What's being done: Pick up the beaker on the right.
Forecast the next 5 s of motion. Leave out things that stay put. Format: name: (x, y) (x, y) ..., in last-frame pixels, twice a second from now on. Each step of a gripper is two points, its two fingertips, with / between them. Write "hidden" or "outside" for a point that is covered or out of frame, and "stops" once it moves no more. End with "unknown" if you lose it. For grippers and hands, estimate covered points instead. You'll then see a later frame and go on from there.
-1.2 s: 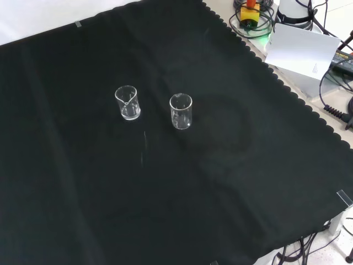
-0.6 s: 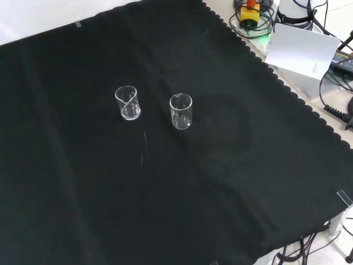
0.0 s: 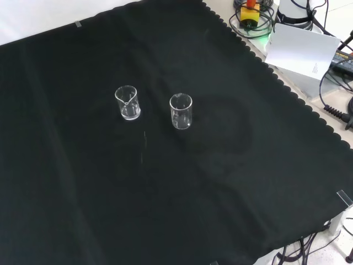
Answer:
robot gripper: outside outside outside (107, 21)/(151, 28) (99, 47)/(142, 50) (98, 68)/(140, 68) (99, 81)/(141, 80) (99, 89)/(142, 86) (101, 94)/(143, 91) (102, 98)/(144, 95) (103, 102)/(144, 98)

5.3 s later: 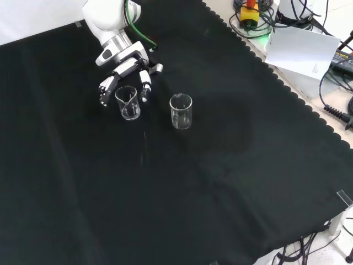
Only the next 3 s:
clear glass beaker: (128, 103) (128, 103) (128, 103) (128, 103) (130, 102) (130, 94) (124, 72)
robot gripper: (104, 105)/(145, 100) (107, 107)/(144, 102) (108, 109)/(143, 104) (111, 112)/(144, 106) (117, 110)/(145, 105) (117, 101)/(144, 99) (109, 77)/(140, 78)

